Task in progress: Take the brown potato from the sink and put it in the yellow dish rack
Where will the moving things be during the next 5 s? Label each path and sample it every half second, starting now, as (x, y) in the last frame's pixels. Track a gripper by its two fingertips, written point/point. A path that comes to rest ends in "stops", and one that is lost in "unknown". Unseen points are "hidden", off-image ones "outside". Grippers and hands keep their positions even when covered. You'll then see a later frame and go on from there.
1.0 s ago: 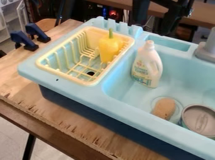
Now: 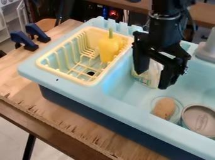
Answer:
brown potato: (164, 109) (164, 109) (164, 109) (160, 99) (156, 90) (146, 78) (116, 59) (87, 52) (77, 63) (79, 67) (79, 70)
black robot gripper: (140, 73)/(164, 88) (145, 90)/(169, 102) (150, 107)/(174, 116) (149, 97)/(170, 105) (148, 87)/(166, 95) (140, 75)/(157, 83) (109, 56)/(126, 63) (82, 49)/(98, 56) (71, 61)/(86, 68) (72, 67)/(87, 72) (72, 70)/(86, 75)

